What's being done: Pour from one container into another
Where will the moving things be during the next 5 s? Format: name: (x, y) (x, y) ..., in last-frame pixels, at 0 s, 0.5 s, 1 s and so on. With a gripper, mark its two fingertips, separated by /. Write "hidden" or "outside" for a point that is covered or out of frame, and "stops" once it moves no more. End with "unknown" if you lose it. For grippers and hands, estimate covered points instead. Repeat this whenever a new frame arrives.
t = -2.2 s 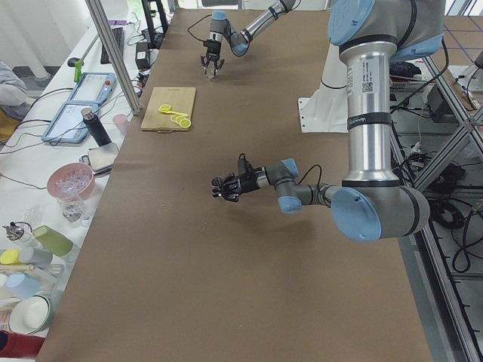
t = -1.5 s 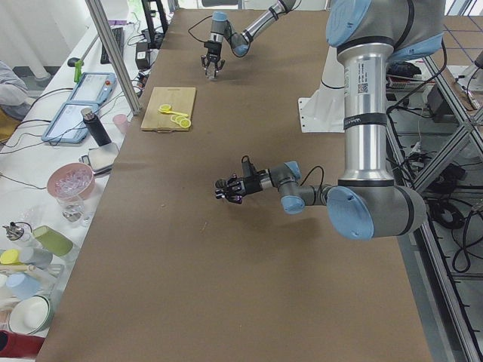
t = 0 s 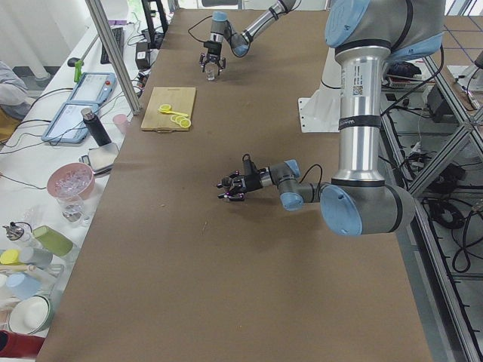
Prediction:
robot's left gripper: (218, 196)/(217, 188) (221, 198)/(220, 182) (228, 191)/(227, 174) (237, 191)/(237, 175) (244, 171)/(244, 154) (247, 149)/(248, 133) (231, 131)/(232, 116) (213, 139)/(216, 125) (201, 174)/(204, 157) (217, 222)/(216, 198) (230, 260)/(233, 232)
robot's right gripper: (218, 77)/(204, 74) (218, 76)/(204, 73) (215, 72)/(201, 69) (208, 62)/(195, 57) (194, 42)/(183, 36) (188, 27)/(182, 20) (193, 17)/(191, 9) (205, 11)/(206, 3) (216, 7)/(219, 1) (224, 4)/outside (228, 5)/outside

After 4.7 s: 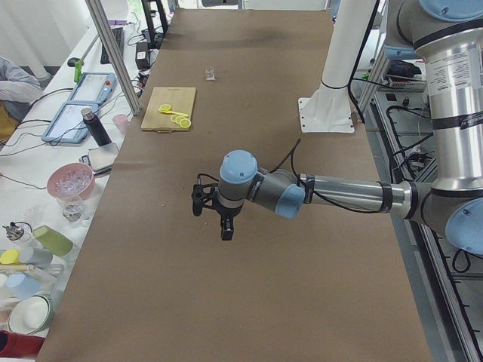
robot's left gripper: (224, 236)/(223, 211) (233, 269)/(236, 240) (232, 276)/(234, 247) (220, 262)/(218, 233) (217, 256)/(217, 227) (220, 262)/(221, 233) (221, 264)/(223, 235) (221, 265)/(223, 236) (220, 264)/(222, 235) (220, 263)/(222, 235) (217, 264)/(219, 235)

